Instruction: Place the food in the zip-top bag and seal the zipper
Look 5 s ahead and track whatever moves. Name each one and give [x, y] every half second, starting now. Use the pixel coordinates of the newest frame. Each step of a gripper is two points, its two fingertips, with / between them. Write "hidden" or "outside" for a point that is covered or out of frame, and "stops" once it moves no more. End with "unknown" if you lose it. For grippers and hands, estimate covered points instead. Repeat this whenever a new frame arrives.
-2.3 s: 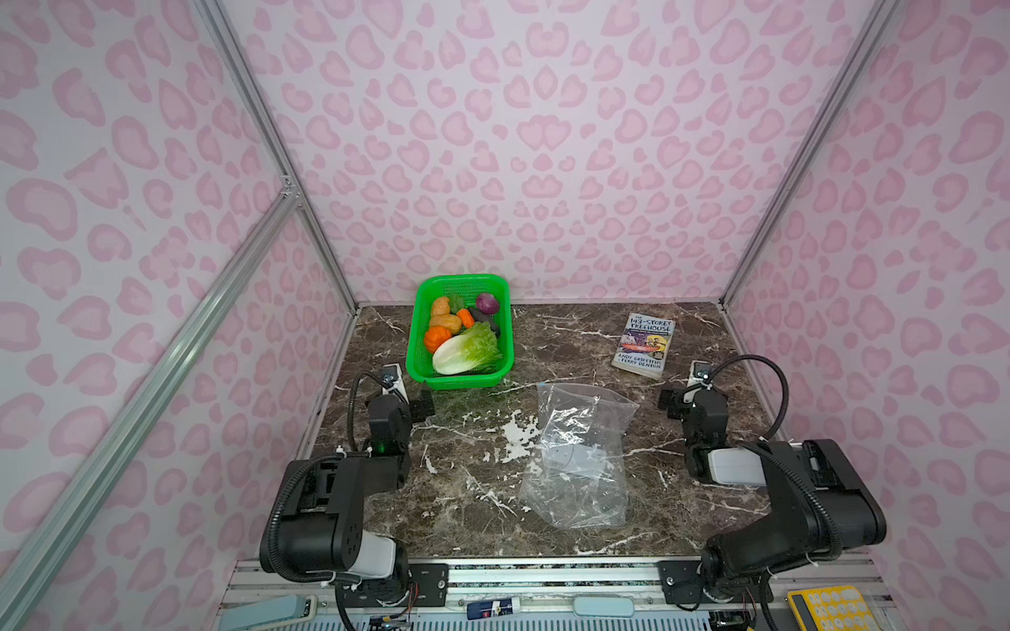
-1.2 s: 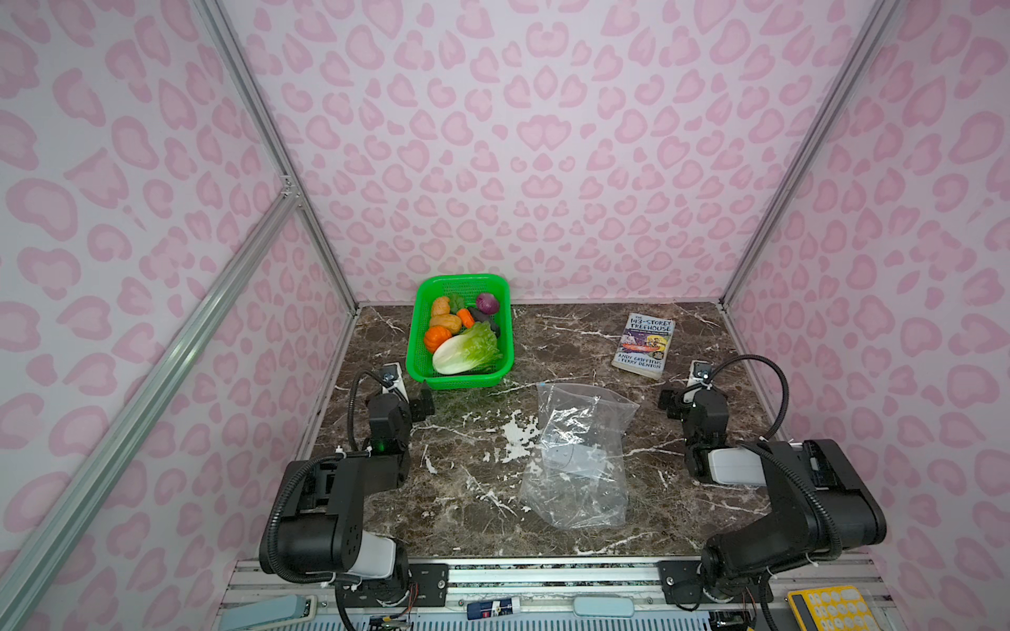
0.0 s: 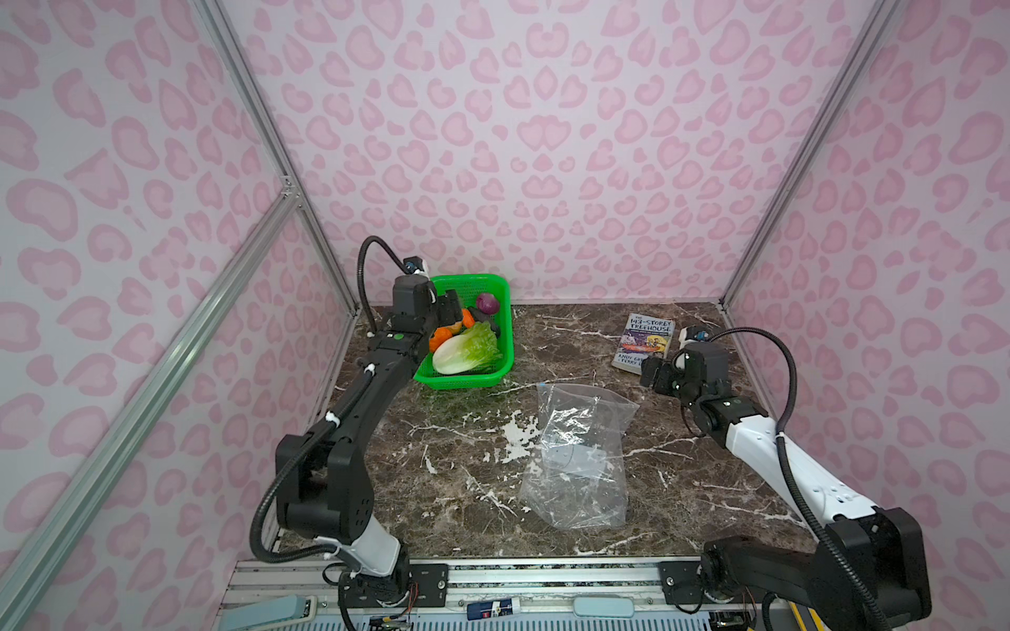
green plastic basket: [462, 330] [462, 330] [462, 330] [462, 330] [462, 330] [468, 329] [500, 328] [524, 332] [527, 332] [531, 332] [535, 334]
round orange fruit: [437, 338] hidden [437, 338] [437, 338] [437, 338] [445, 333] [481, 324] [506, 325] [503, 323] [507, 323] [515, 325]
napa cabbage: [466, 350] [467, 350] [470, 350] [470, 350] [470, 350] [474, 350] [493, 348] [506, 352] stops
orange carrot: [466, 317] [466, 317] hidden hidden hidden hidden hidden hidden [543, 333] [545, 337] [548, 343]
purple onion: [486, 304] [486, 304] hidden hidden hidden hidden hidden [571, 327] [570, 328] [573, 333] [578, 341]
dark eggplant: [484, 320] [484, 320] hidden hidden hidden hidden hidden hidden [551, 341] [553, 345] [556, 351]
tan potato: [447, 322] hidden [447, 322] [447, 322] [447, 322] [455, 318] [495, 311] [525, 317] [524, 317] [529, 319] [538, 323]
tan potato: hidden hidden [442, 306] [442, 306] [442, 306] [455, 303] [504, 299] [538, 306] [538, 307] [545, 311] [557, 318]
robot's left gripper: [423, 300]/[455, 294] [477, 292]/[504, 286] [512, 307]/[533, 300] [514, 313]/[537, 308] [497, 311]/[520, 308] [512, 320]/[520, 320] [546, 338]/[552, 341] [545, 349]/[558, 359] [478, 330]/[505, 330] [444, 365]/[470, 353] [458, 356]/[473, 347]
robot's right gripper: [644, 363]/[682, 372] [628, 369]/[666, 375] [627, 368]/[665, 373] [629, 367]/[667, 371] [628, 367]/[667, 372] [629, 367]/[667, 372] [629, 368]/[667, 372] [628, 367]/[667, 372] [627, 367]/[666, 372] [618, 370]/[656, 374] [621, 373]/[659, 377]

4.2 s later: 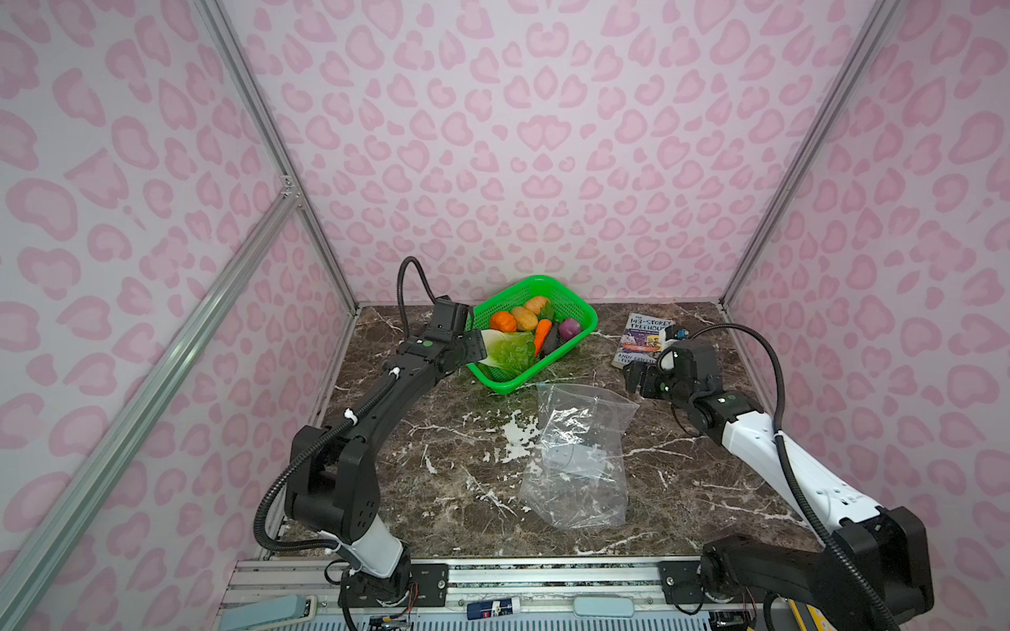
clear zip-top bag: [578, 454] [578, 454] [578, 454] [578, 454] [586, 448] [595, 442] [597, 444] [594, 450] [593, 453] [592, 446] [604, 435]
round orange fruit: [502, 322] [510, 324] [519, 326] [527, 328] stops
orange carrot: [543, 333] [546, 339] [549, 345] stops
purple onion: [570, 328] [575, 336] [580, 344] [585, 352] stops
dark eggplant: [551, 341] [554, 347] [557, 353] stops
tan potato: [524, 317] [533, 321] [542, 324] [551, 328] stops
tan potato: [538, 308] [550, 314] [561, 320] [573, 327] stops
robot's left gripper: [450, 352]/[479, 344] [451, 354]/[474, 341] [460, 356]/[469, 352] [468, 342]/[472, 340] [446, 339]/[470, 331] [471, 359]/[497, 352] [503, 349]/[528, 351] [500, 372]/[525, 371] [508, 375]/[531, 373] [507, 377]/[530, 374] [515, 370]/[538, 369]
robot's right gripper: [624, 369]/[662, 374] [620, 371]/[658, 374] [621, 374]/[659, 377] [613, 394]/[646, 397] [600, 409]/[619, 410] [610, 387]/[611, 387] [614, 356]/[615, 355] [616, 371]/[632, 367] [604, 428]/[641, 429] [611, 411]/[613, 411] [602, 390]/[604, 389]

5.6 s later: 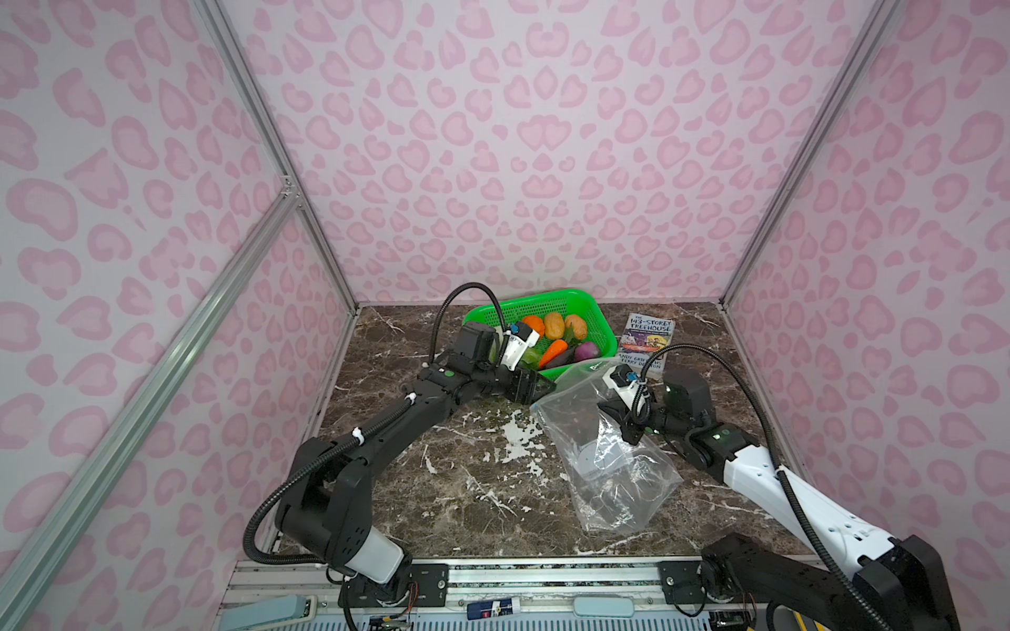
clear zip-top bag: [603, 445] [602, 444] [606, 445] [608, 441] [596, 424] [587, 421] [583, 411] [581, 406] [581, 405] [580, 399] [579, 388]
robot's left gripper: [538, 378]/[556, 388] [552, 373]/[570, 386] [565, 382]/[583, 396] [577, 398]/[583, 403] [528, 354]/[547, 362] [520, 351]/[542, 358] [527, 356]/[548, 360] [517, 392]/[542, 393] [521, 392]/[546, 392] [535, 392]/[544, 392] [543, 382]/[544, 382]
robot's right gripper: [598, 405]/[599, 404] [592, 405]/[593, 404] [592, 404]/[593, 402] [595, 401]/[596, 399] [586, 393]/[587, 392] [568, 381]/[569, 379] [574, 372]/[574, 371] [574, 369]/[574, 368] [574, 369]/[574, 368] [573, 368]/[574, 367] [578, 359]/[584, 352]

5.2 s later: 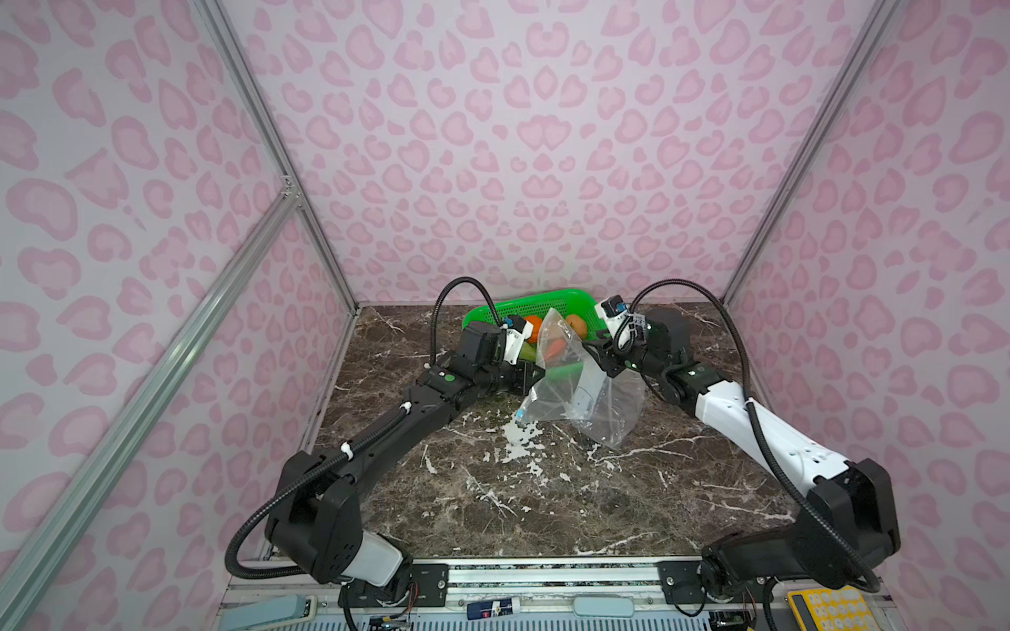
clear zip-top bag: [579, 385] [577, 375] [582, 375] [584, 377] [590, 372] [586, 371] [583, 370] [583, 368] stops
robot's left gripper: [544, 373]/[545, 373] [553, 370]/[554, 370] [561, 376]/[562, 376] [563, 375]/[564, 375] [524, 360]/[556, 368] [538, 365]/[560, 368] [551, 362]/[569, 364] [560, 359]/[561, 359] [550, 365]/[551, 365] [555, 364]/[556, 364] [561, 360]/[562, 360]
robot's right gripper: [583, 343]/[596, 334] [572, 338]/[595, 337] [553, 342]/[577, 343] [556, 353]/[564, 354] [573, 349]/[575, 349] [570, 352]/[571, 352] [569, 352]/[570, 352] [574, 352]/[575, 352] [595, 351]/[596, 350] [577, 353]/[605, 344] [566, 371]/[594, 361]

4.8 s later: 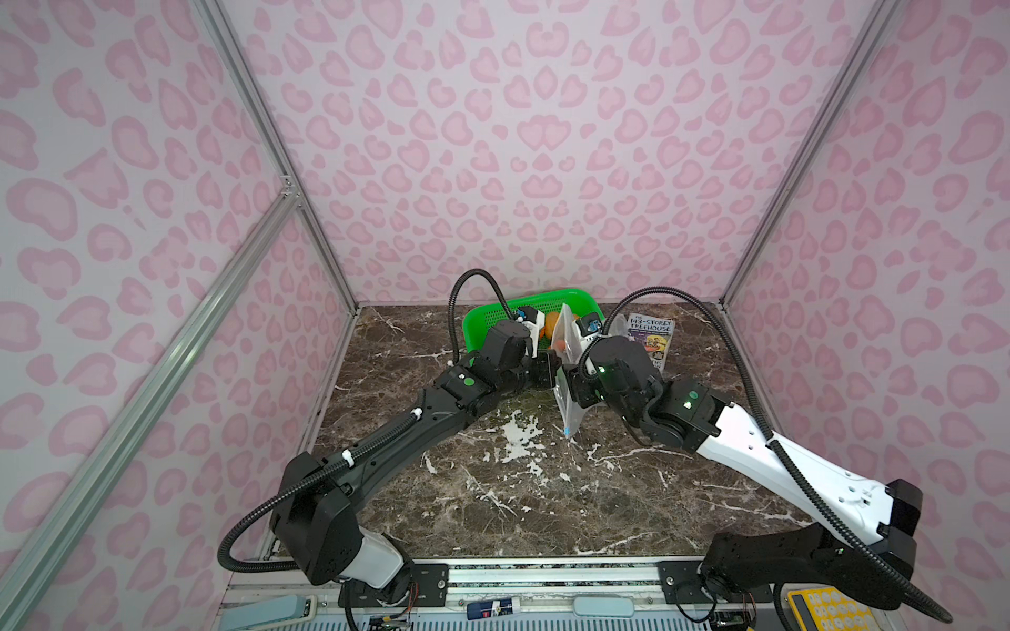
clear zip-top bag: [592, 366] [591, 367] [594, 372] [603, 382] [615, 396] [624, 405] [619, 396] stops
robot's left gripper: [560, 361]/[561, 361] [562, 362]/[563, 362] [561, 360]/[562, 360] [567, 365]/[568, 365] [603, 388]/[604, 388] [582, 390]/[582, 390] [560, 378]/[577, 376] [533, 328]/[553, 327] [528, 314]/[550, 313] [525, 335]/[545, 330] [509, 344]/[531, 339]
robot's right gripper: [565, 366]/[594, 355] [562, 368]/[591, 358] [581, 363]/[610, 356] [621, 371]/[623, 370] [639, 357]/[641, 357] [617, 389]/[619, 389] [611, 381]/[613, 381] [617, 376]/[619, 376] stops

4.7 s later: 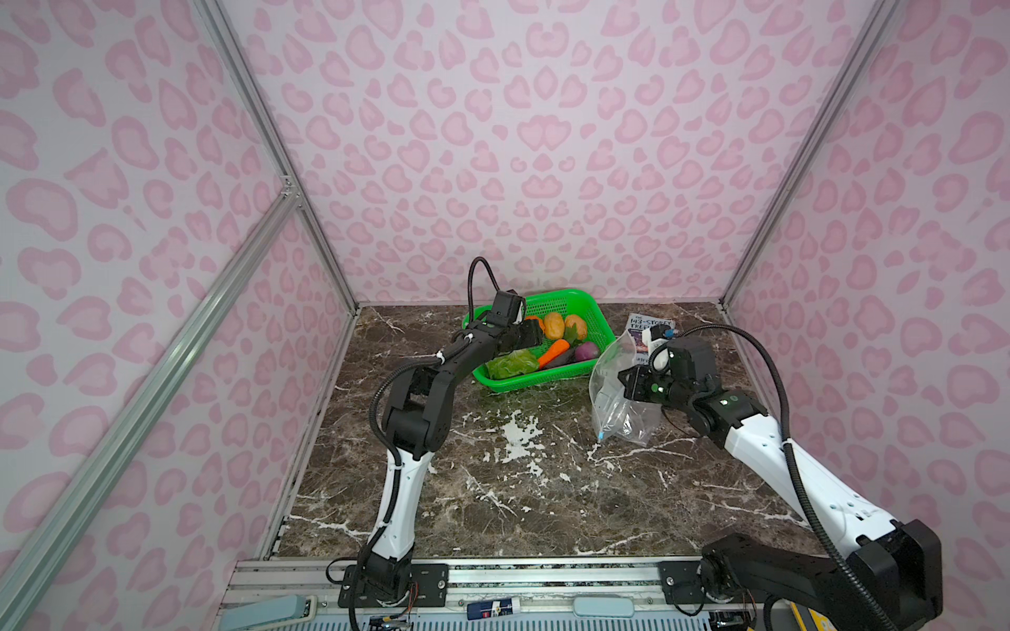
green plastic basket: [540, 336] [519, 347] [502, 356] [496, 360] stops
round orange fruit: [530, 328] [511, 338] [494, 348] [488, 350] [489, 349] hidden hidden hidden [555, 357] [584, 365] [597, 373]
napa cabbage: [508, 358] [488, 369] [470, 378] [462, 382] [462, 381] [461, 380] [461, 379] [461, 379] stops
orange carrot: [552, 352] [533, 361] [517, 369] [510, 372] [509, 372] [508, 371] [508, 371] [508, 371] [508, 371] hidden hidden
purple onion: [585, 352] [567, 360] [551, 368] [544, 371] [544, 370] [543, 368] [543, 368] [543, 368] hidden hidden hidden
dark eggplant: [560, 360] [541, 368] [524, 377] [518, 380] [518, 379] [518, 377] [518, 377] [518, 377] hidden hidden hidden
tan potato: [554, 325] [533, 333] [517, 340] [510, 342] [510, 342] [511, 341] [509, 341] [508, 341] hidden [508, 341] [508, 341]
tan potato: [574, 327] [555, 334] [539, 341] [532, 344] [532, 343] [532, 341] [532, 341] [532, 341] [532, 341] hidden hidden
robot's left gripper: [522, 339]/[542, 334] [497, 349]/[519, 344] [473, 359]/[496, 354] [472, 345]/[496, 339] [478, 348]/[501, 341] [469, 353]/[501, 345] [477, 349]/[492, 345] [472, 342]/[490, 338] [516, 349]/[533, 347] [588, 366]/[603, 372] [591, 373]/[608, 378]

